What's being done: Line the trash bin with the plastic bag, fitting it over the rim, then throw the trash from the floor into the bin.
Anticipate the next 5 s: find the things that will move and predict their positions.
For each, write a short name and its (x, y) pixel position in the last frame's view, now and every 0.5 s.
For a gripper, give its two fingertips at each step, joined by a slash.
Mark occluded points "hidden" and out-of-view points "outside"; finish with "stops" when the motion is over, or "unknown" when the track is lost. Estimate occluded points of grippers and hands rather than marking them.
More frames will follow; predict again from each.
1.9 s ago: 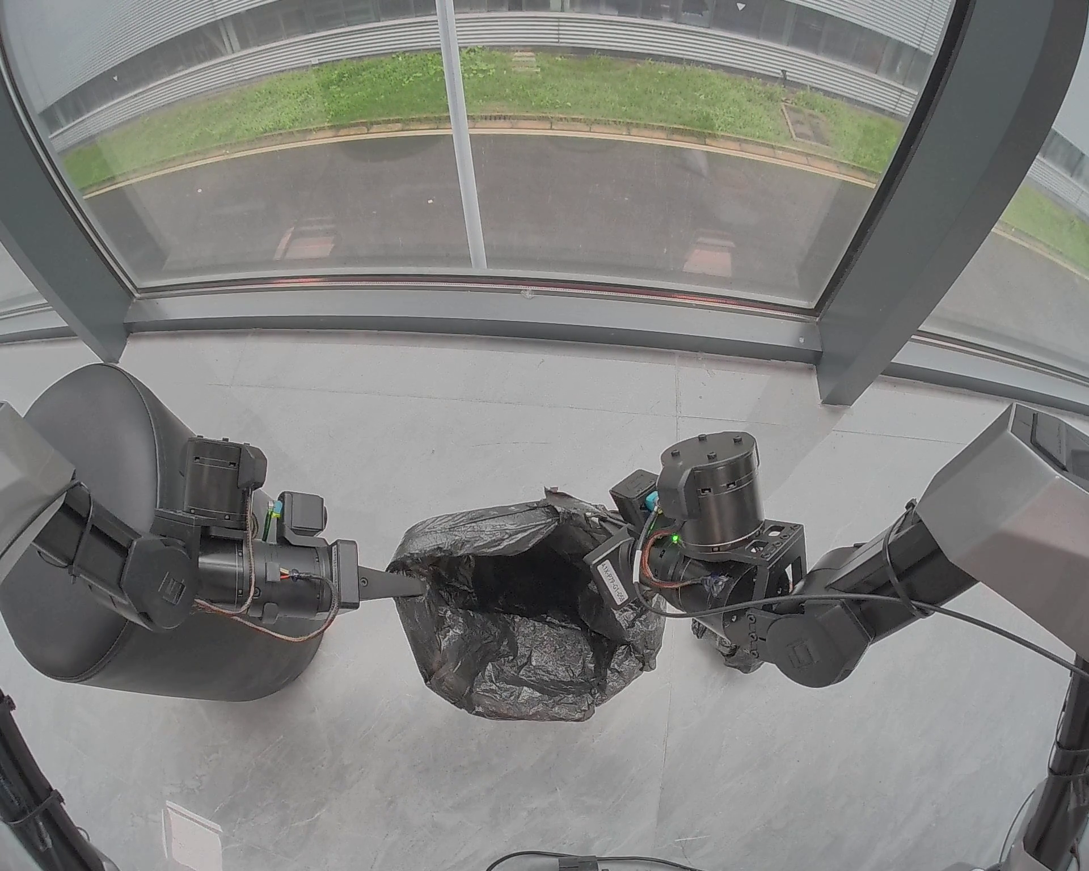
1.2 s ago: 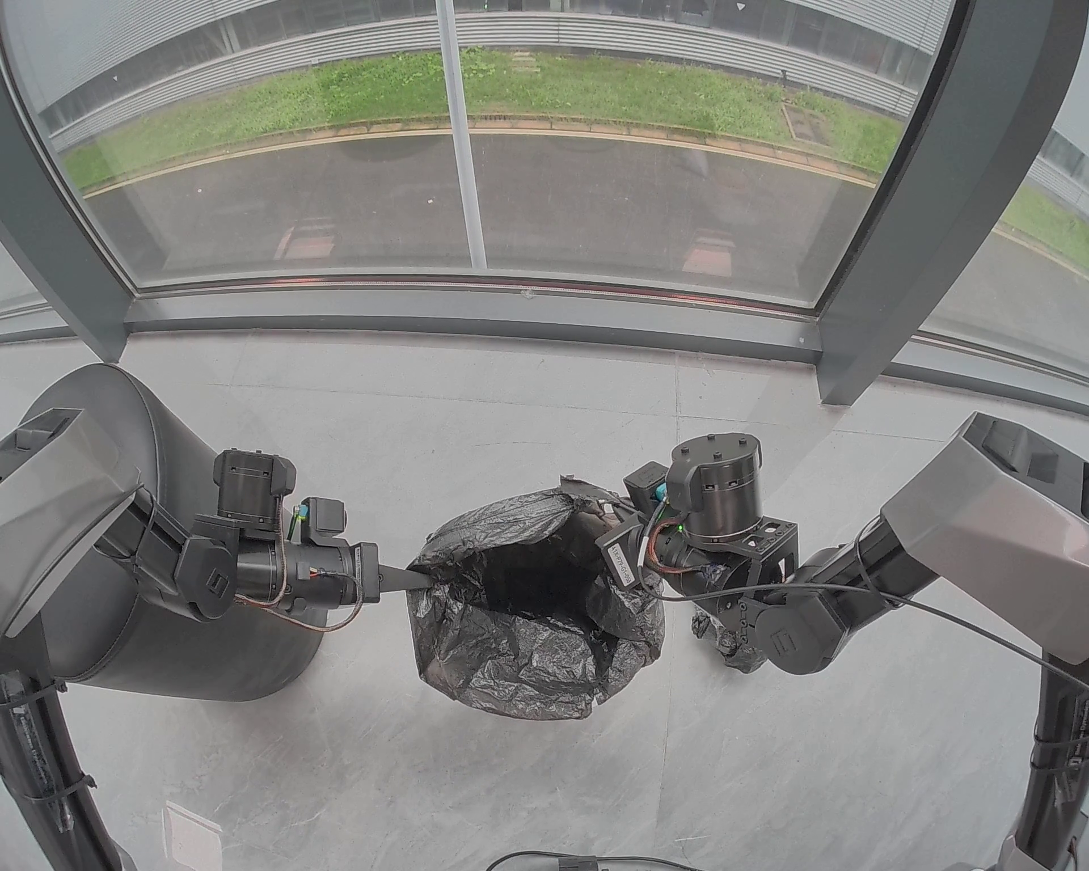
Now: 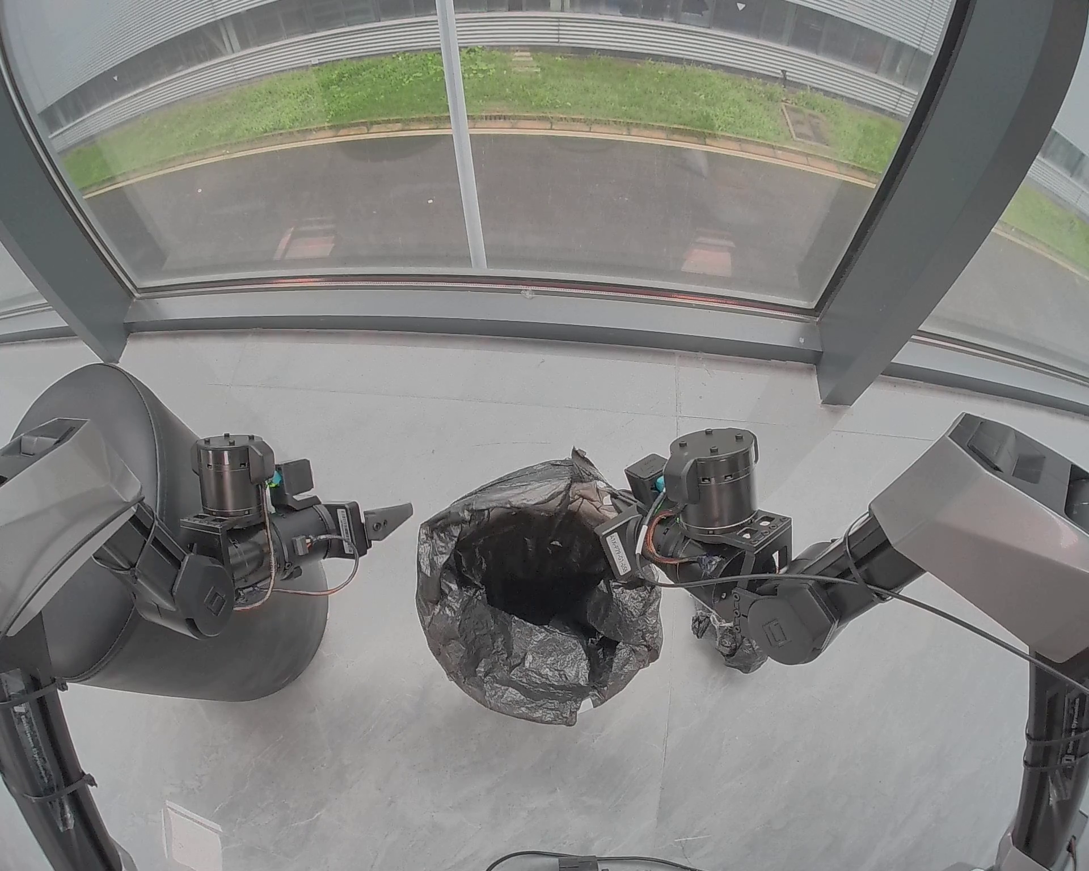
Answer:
robot's left gripper: (346, 516)/(412, 517) (353, 533)/(425, 547) (336, 507)/(410, 512) (354, 473)/(431, 477) (370, 497)/(450, 526) (391, 527)/(468, 559) (401, 524)/(477, 543) (407, 513)/(483, 527) (391, 506)/(465, 515) (372, 524)/(442, 528) (377, 550)/(444, 551)
robot's right gripper: (616, 499)/(619, 497) (615, 495)/(618, 493) (620, 489)/(623, 488) (583, 493)/(663, 461) (586, 476)/(671, 445) (622, 455)/(711, 442) (656, 434)/(742, 431) (661, 439)/(746, 438) stops

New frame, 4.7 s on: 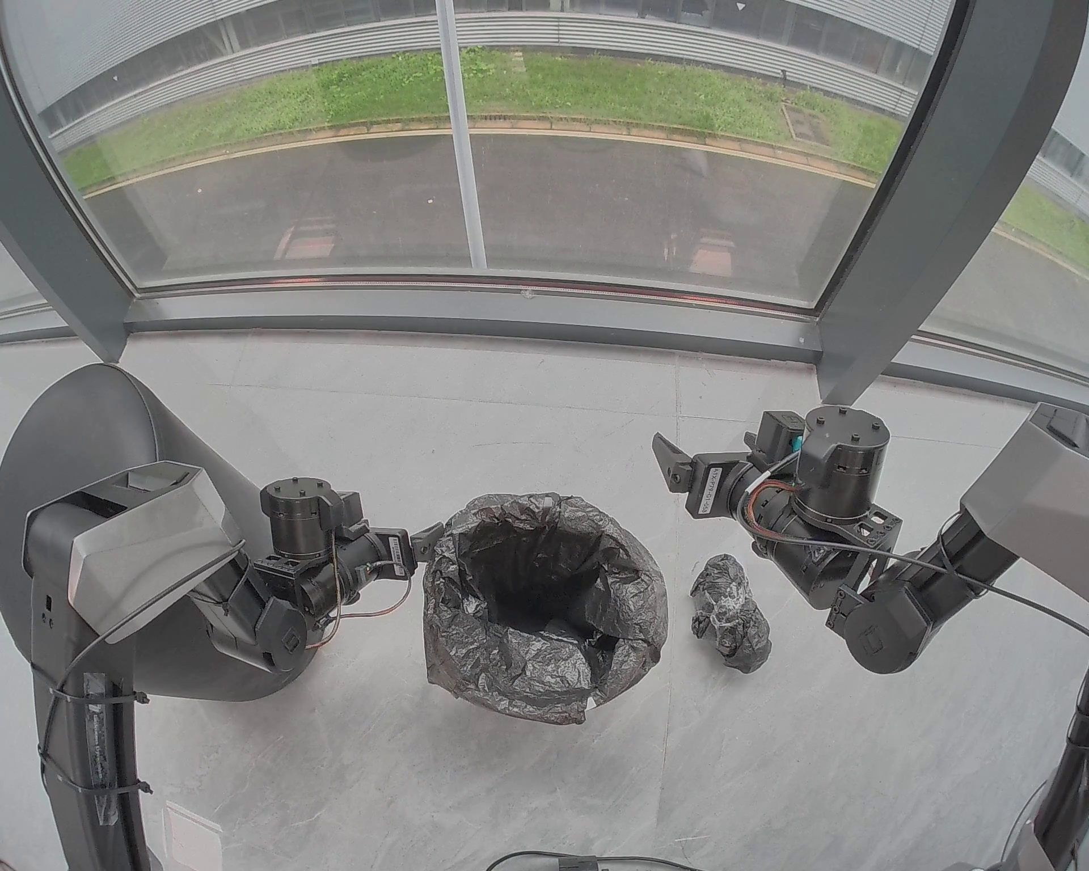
robot's left gripper: (373, 534)/(441, 537) (376, 552)/(443, 550) (349, 562)/(423, 562) (359, 636)/(440, 652) (376, 627)/(461, 639) (385, 620)/(468, 646) (396, 618)/(479, 646) (382, 567)/(472, 575) (245, 478)/(336, 465) (144, 422)/(211, 389) (132, 420)/(194, 380)
robot's right gripper: (661, 440)/(745, 439) (661, 440)/(746, 439) (661, 439)/(746, 439) (663, 435)/(747, 435) (664, 436)/(748, 436) (663, 439)/(747, 438) (662, 440)/(746, 440) (660, 445)/(744, 444) (679, 471)/(760, 462) (683, 516)/(757, 482) (682, 531)/(747, 496)

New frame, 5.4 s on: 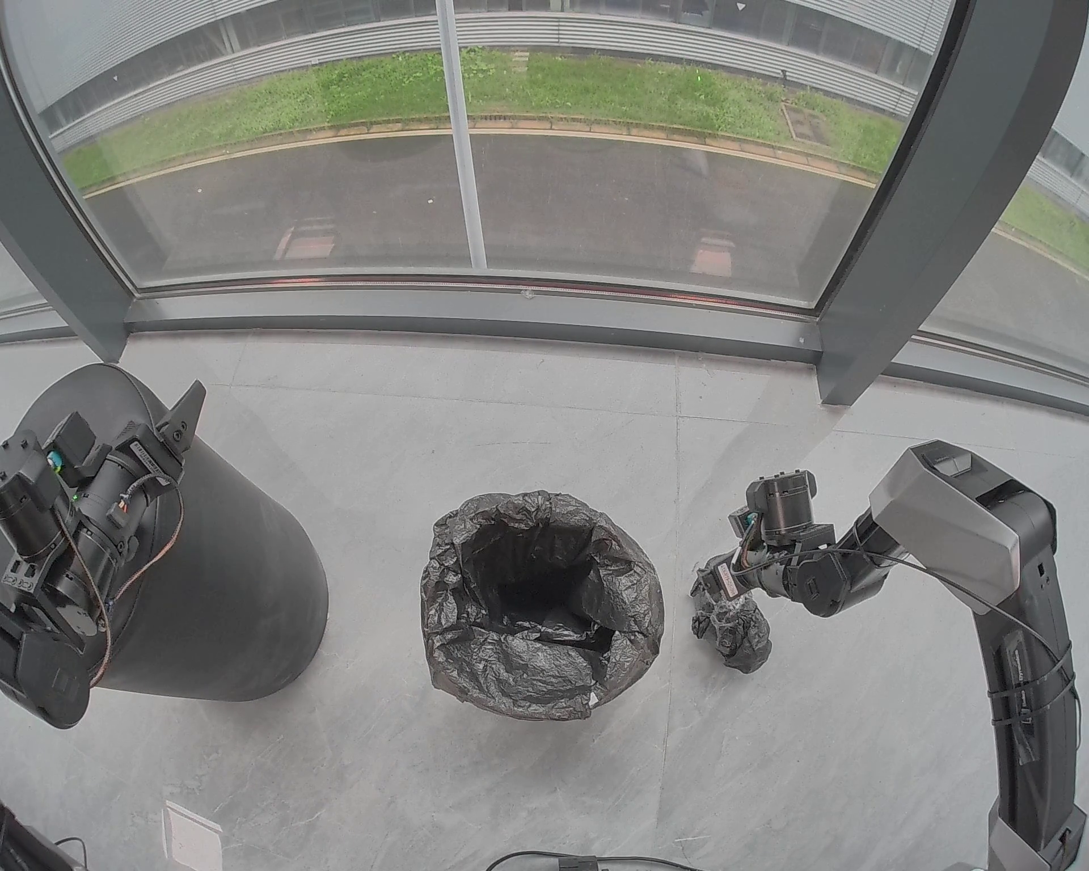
crumpled black plastic wad: (730, 612) (730, 612) (730, 612) (725, 617) (722, 620) (727, 613) (734, 581) (735, 483) (672, 445) (532, 524) (513, 564)
robot's left gripper: (145, 437)/(208, 400) (164, 456)/(228, 422) (174, 465)/(240, 433) (187, 466)/(254, 439) (187, 472)/(255, 446) (171, 453)/(240, 423) (99, 383)/(163, 339) (46, 362)/(105, 315) (7, 507)/(77, 502) outside/(41, 614) outside/(61, 670)
robot's right gripper: (704, 572)/(763, 539) (711, 595)/(767, 562) (707, 594)/(760, 564) (698, 580)/(750, 552) (690, 628)/(742, 600) (716, 637)/(720, 635) (718, 612)/(722, 610) (724, 491)/(730, 490) (648, 460)/(655, 459) (516, 570)/(524, 566) (501, 604)/(509, 599)

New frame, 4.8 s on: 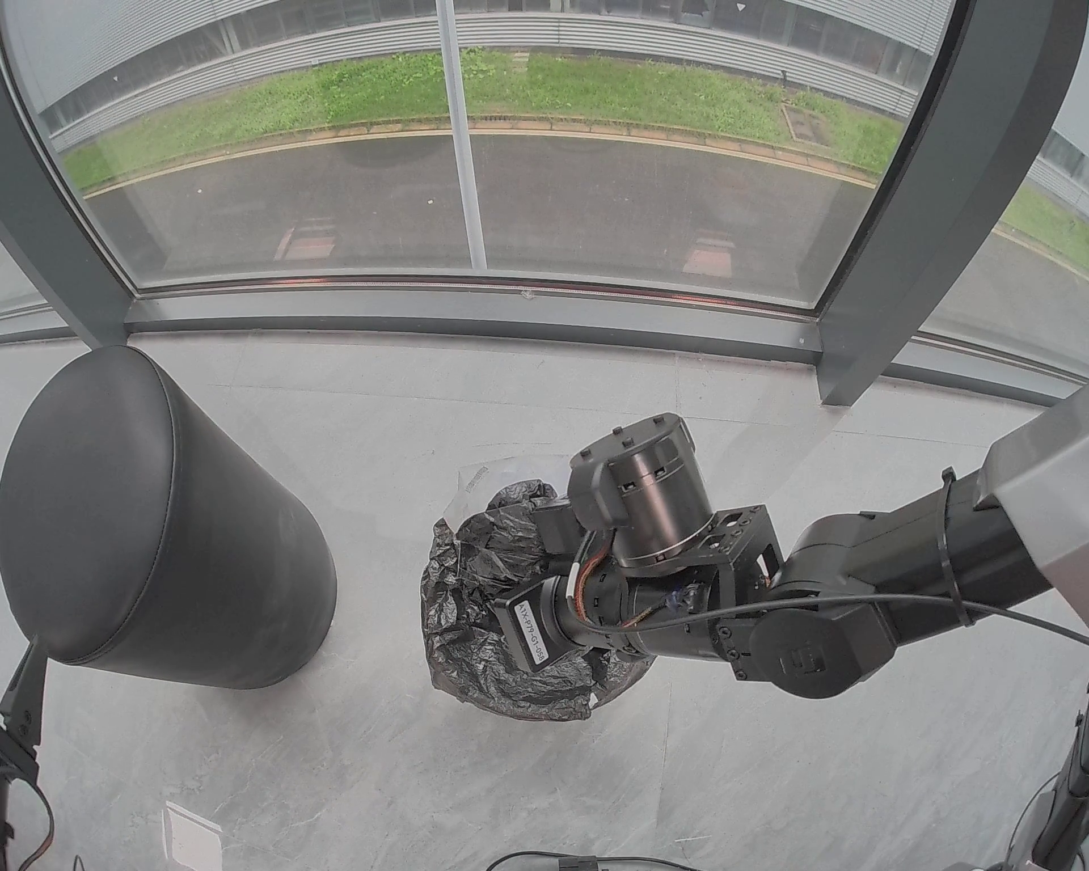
crumpled black plastic wad: (514, 563) (511, 566) (512, 587) (515, 595) (512, 595) (521, 604) (528, 628) stops
robot's left gripper: outside/(47, 645) (27, 712)/(93, 722) (28, 731)/(90, 737) (22, 729)/(86, 737) (47, 732)/(123, 763) (48, 732)/(123, 762) (27, 727)/(100, 746) (26, 729)/(94, 742) (35, 726)/(114, 757) (39, 731)/(110, 754) (49, 732)/(131, 770)
robot's right gripper: (501, 595)/(509, 591) (495, 595)/(503, 591) (498, 611)/(506, 607) (502, 616)/(510, 612) (493, 611)/(501, 607) (509, 613)/(523, 606) (479, 614)/(562, 574) (456, 606)/(541, 566) (452, 613)/(535, 573) (448, 605)/(530, 566) (447, 602)/(529, 563)

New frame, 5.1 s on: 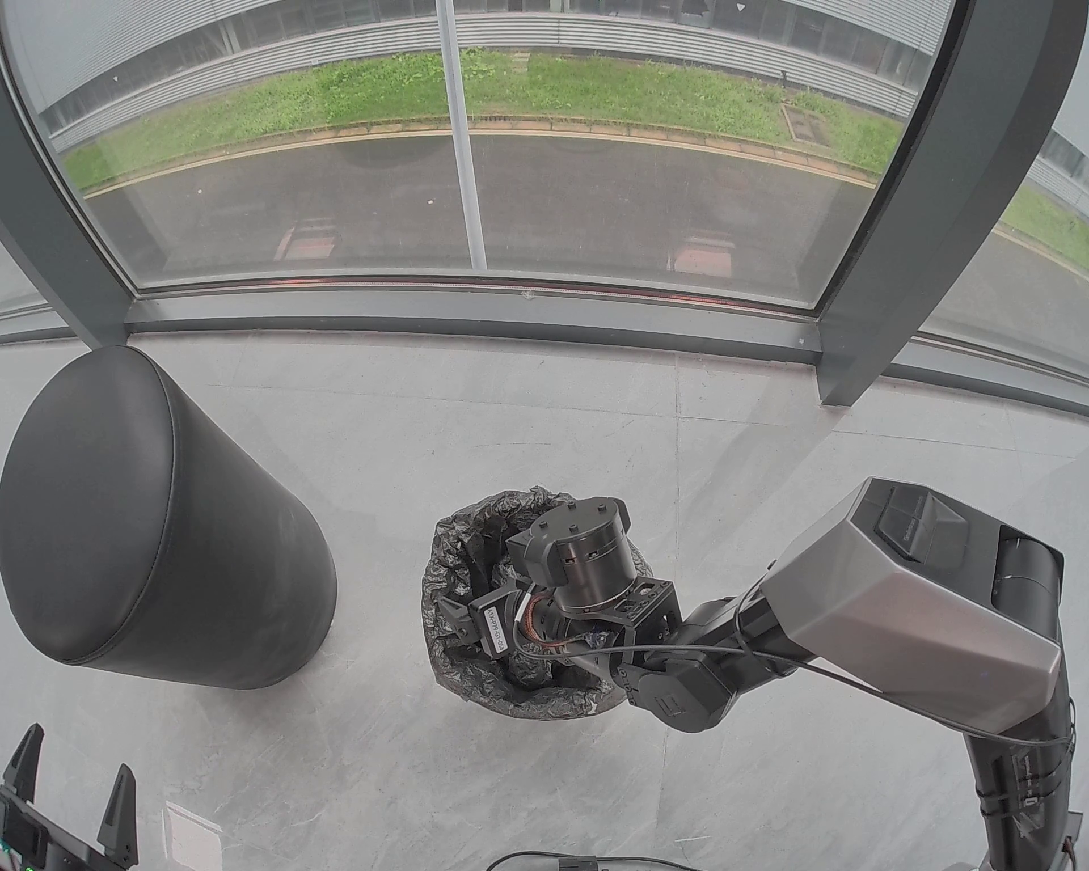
robot's right gripper: (446, 600)/(528, 561) (445, 592)/(528, 554) (436, 601)/(515, 565) (466, 603)/(540, 571) (468, 600)/(539, 571) (471, 601)/(542, 573) (474, 590)/(547, 562) (488, 562)/(576, 526) (618, 545)/(716, 507) (897, 471)/(977, 462) (1076, 565)/outside

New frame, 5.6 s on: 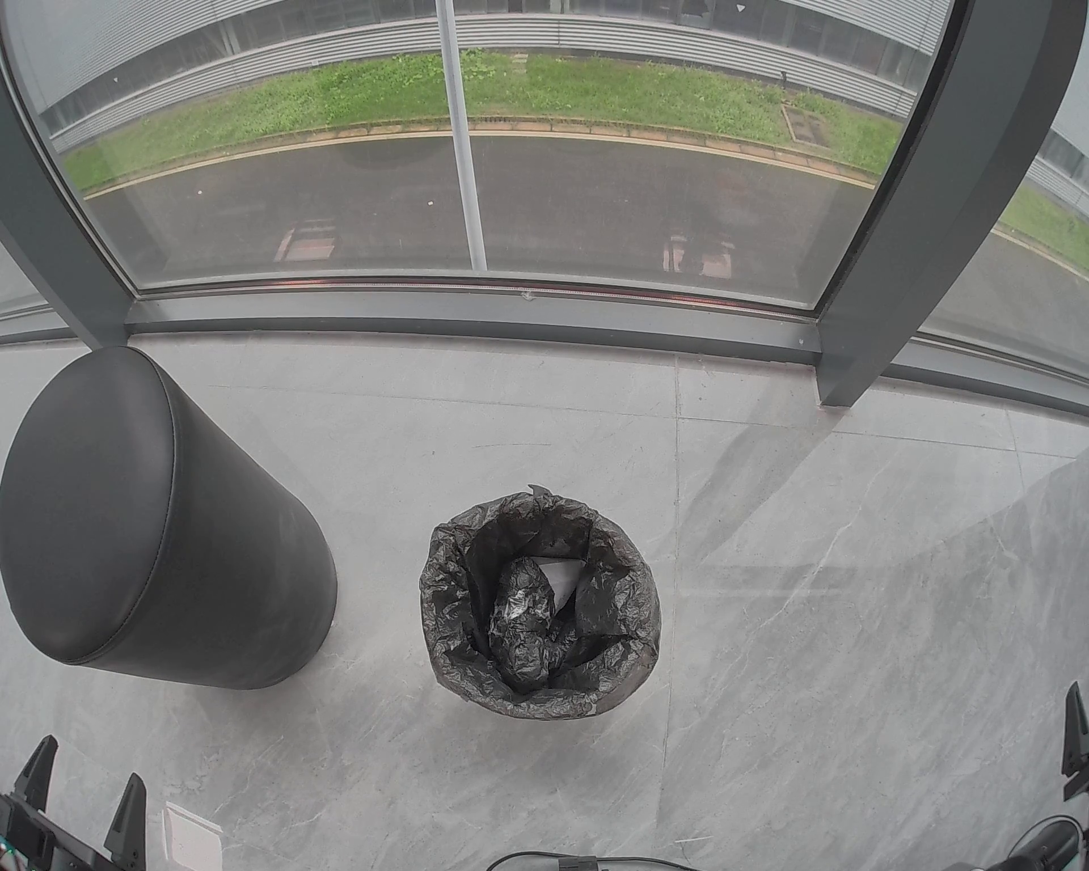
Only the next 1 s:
robot's right gripper: (1078, 686)/outside (1046, 711)/outside (1033, 725)/outside

